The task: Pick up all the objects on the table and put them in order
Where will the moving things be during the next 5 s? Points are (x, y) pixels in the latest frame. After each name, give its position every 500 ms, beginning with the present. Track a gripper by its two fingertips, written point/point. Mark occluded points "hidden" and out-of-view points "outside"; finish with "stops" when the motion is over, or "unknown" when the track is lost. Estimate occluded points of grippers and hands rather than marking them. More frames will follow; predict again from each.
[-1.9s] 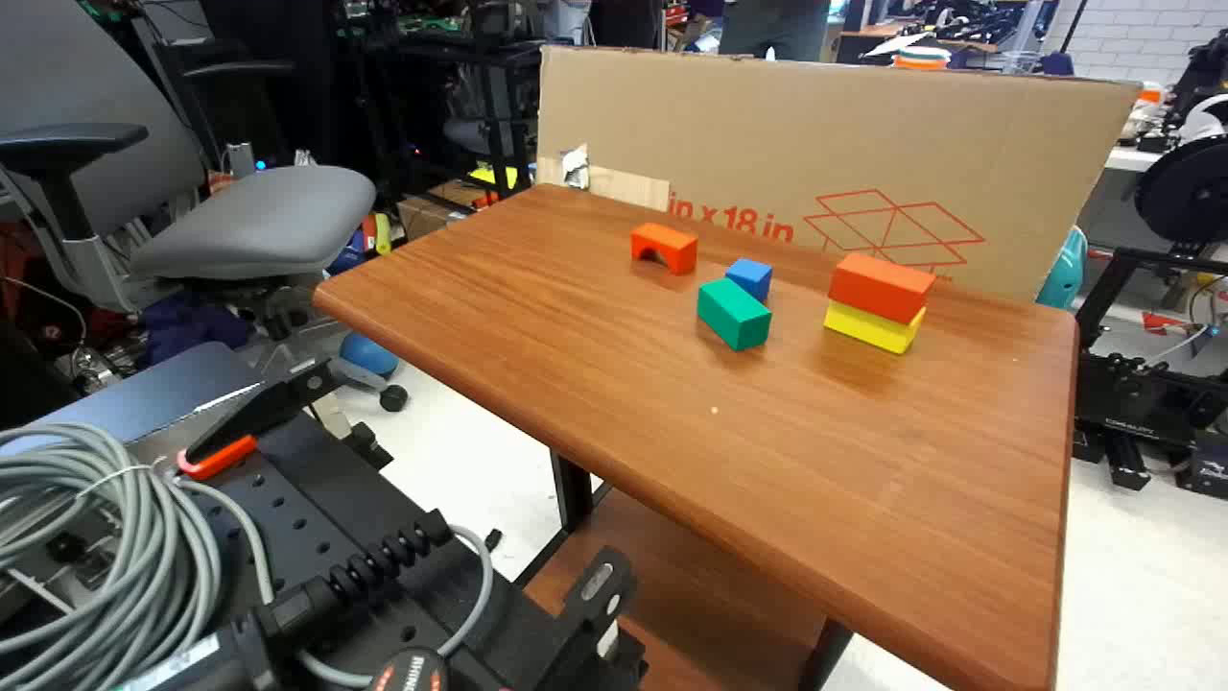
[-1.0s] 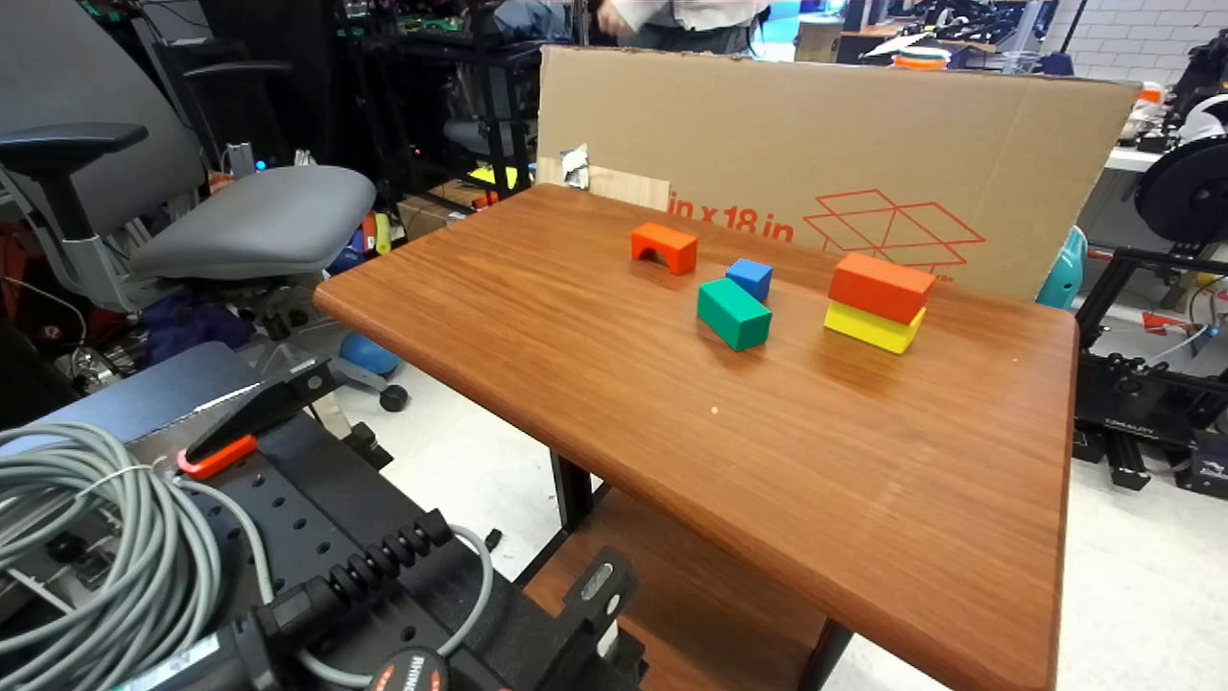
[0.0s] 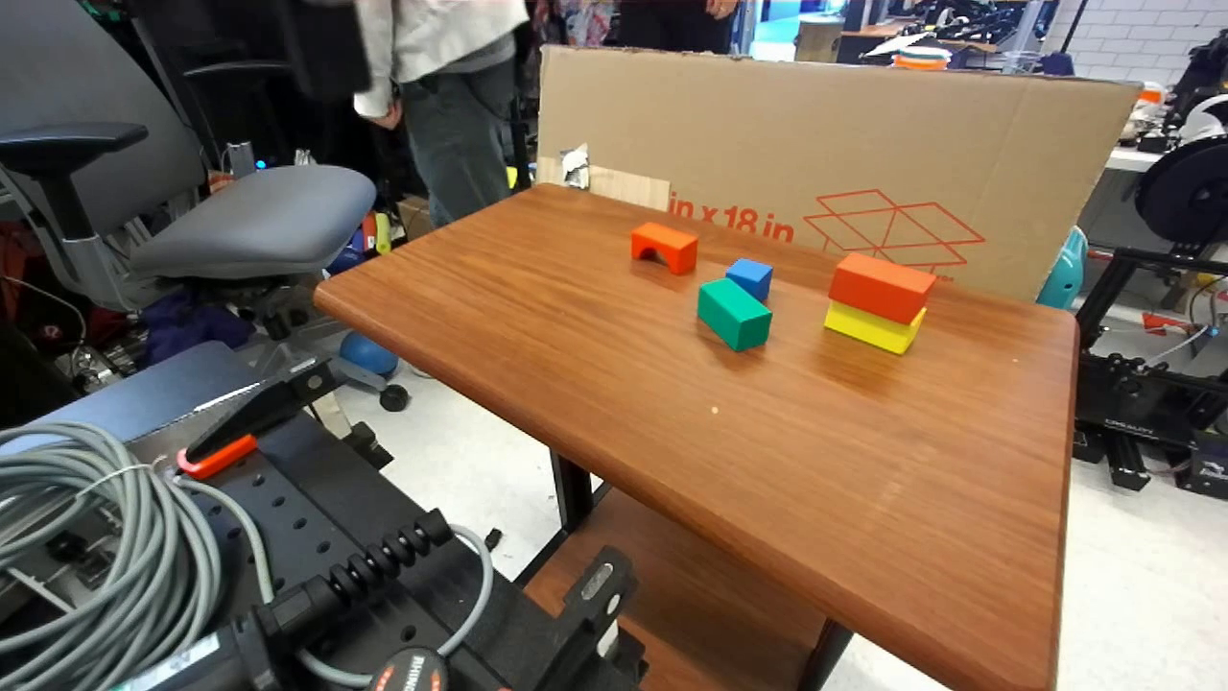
orange arch block: (664, 248) (664, 248) (664, 248) (664, 248) (664, 248) (664, 248) (664, 248) (665, 246) (699, 215) (740, 178) (820, 179)
gripper: (329, 91)/(189, 43) (551, 156)/(443, 117) (627, 125)/(542, 95) (670, 172)/(596, 149) (678, 216)/(610, 192) (685, 251)/(620, 227) (694, 259)/(629, 236) (688, 257)/(644, 241) (697, 236)/(651, 222) (758, 183)/(700, 171) (862, 184)/(783, 170)

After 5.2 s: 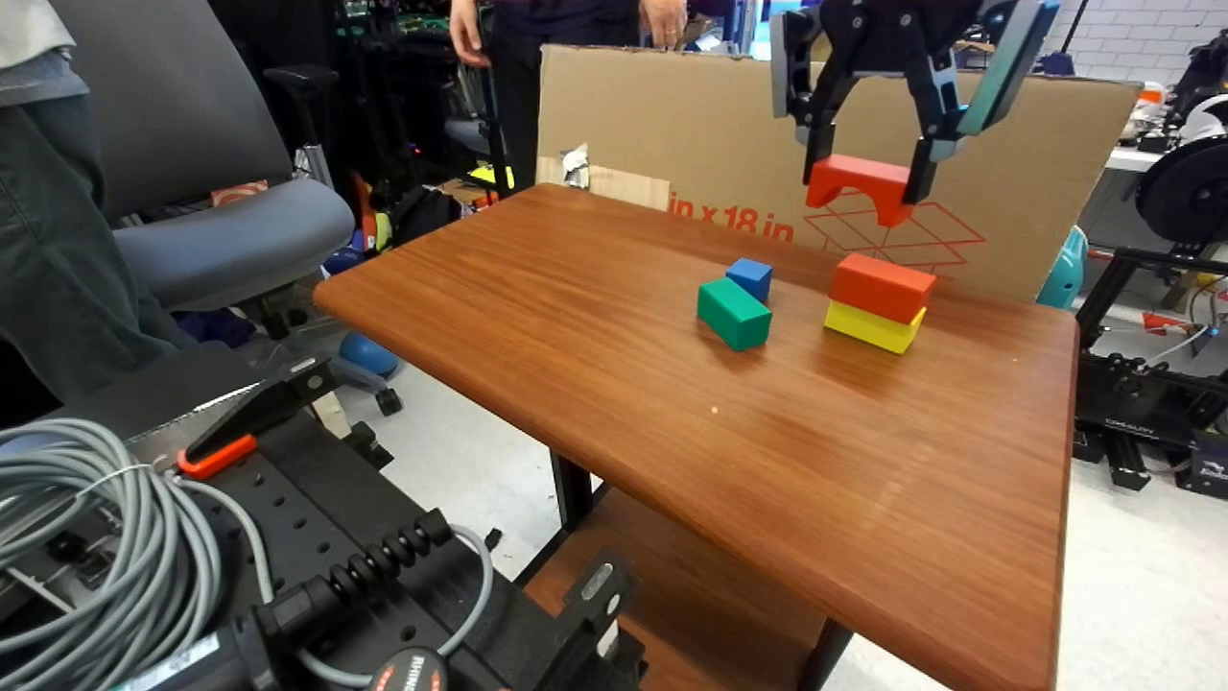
orange arch block: (860, 188) (893, 227) (894, 244) stops
gripper: (907, 200)/(818, 184) (945, 246)/(848, 224) (951, 258)/(857, 236) (937, 263)/(848, 243) (942, 257)/(852, 239) (951, 263)/(839, 241) (987, 207)/(847, 189) (942, 201)/(797, 176) (754, 326)/(664, 276) (719, 322)/(650, 273) (774, 327)/(711, 282)

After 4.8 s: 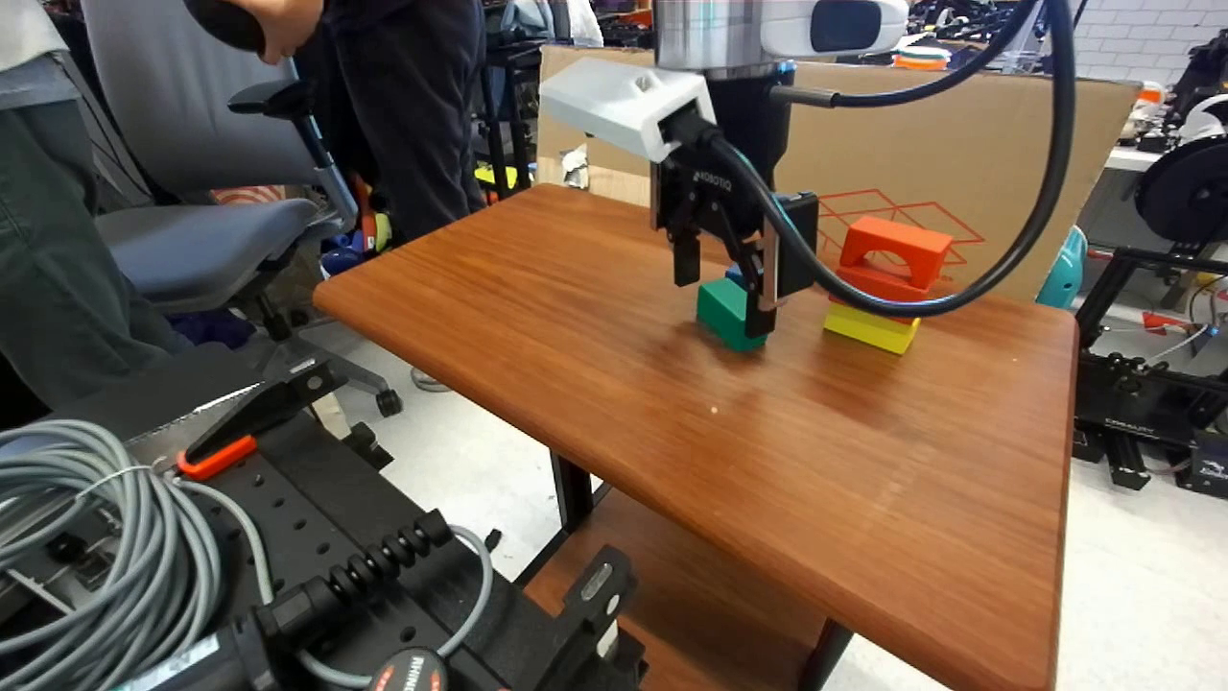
green rectangular block: (733, 313) (733, 313) (766, 261) (802, 207) (865, 170) (905, 163) (921, 190) (919, 186) (903, 195) (905, 194) (901, 204)
gripper: (754, 332)/(690, 285) (770, 329)/(721, 293) (761, 324)/(720, 295) (851, 225)/(789, 198) (971, 164)/(874, 141) (942, 170)/(849, 152) (977, 206)/(879, 187) (989, 192)/(888, 176) (956, 209)/(862, 192) (959, 208)/(865, 192) (954, 218)/(860, 201)

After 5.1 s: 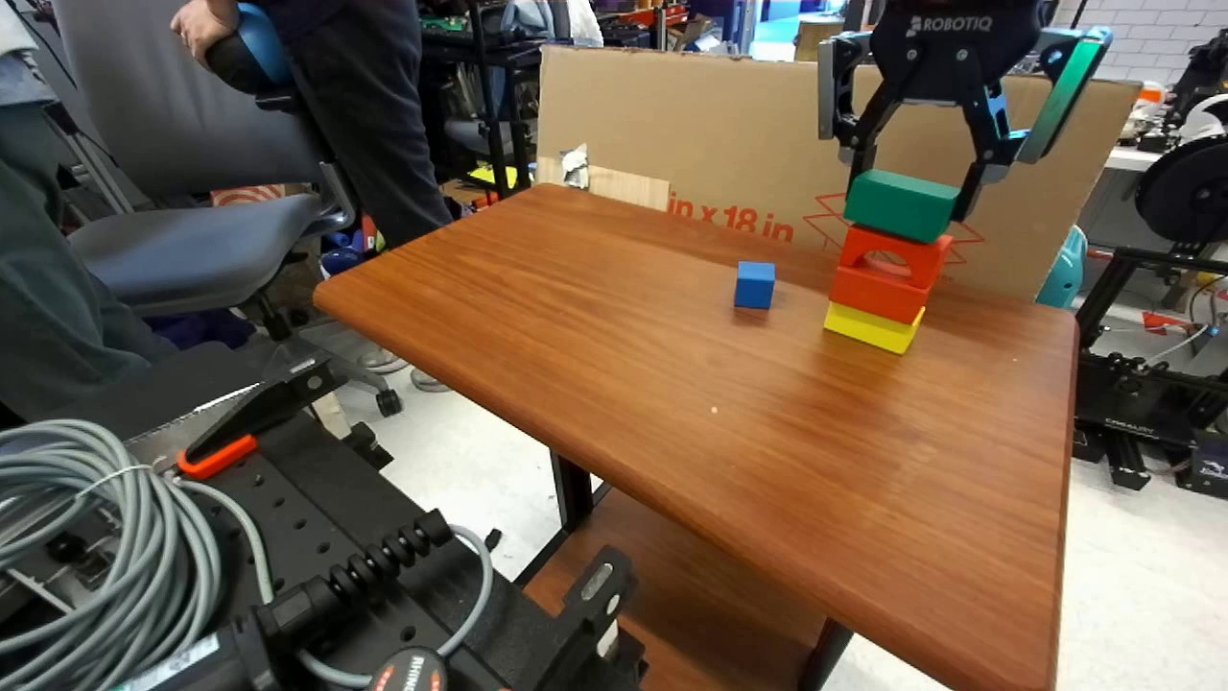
gripper: (954, 219)/(861, 201) (1011, 200)/(871, 178) (997, 157)/(857, 139) (880, 137)/(762, 106) (764, 187)/(664, 153) (805, 204)/(691, 194) (794, 234)/(685, 232) (785, 246)/(680, 245) (779, 288)/(676, 284) (790, 290)/(691, 286) (764, 300)/(723, 298)

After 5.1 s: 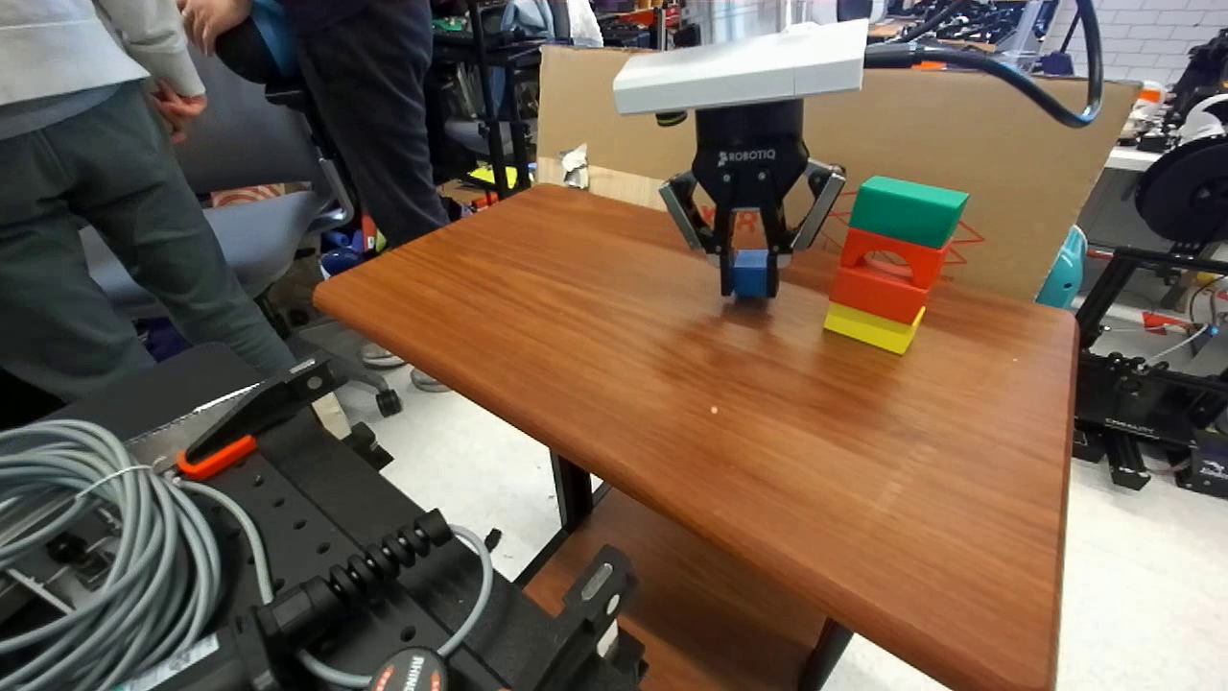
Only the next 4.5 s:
blue cube: (750, 273) (770, 197) (840, 100) (898, 105) (905, 135) (916, 139) (919, 149) (918, 159) (922, 167) (925, 171)
gripper: (768, 295)/(731, 293) (790, 225)/(747, 224) (865, 115)/(811, 109) (922, 141)/(862, 130) (923, 176)/(868, 163) (935, 175)/(881, 161) (931, 181)/(878, 166) (928, 191)/(877, 176) (968, 191)/(872, 168) (1041, 133)/(879, 110)

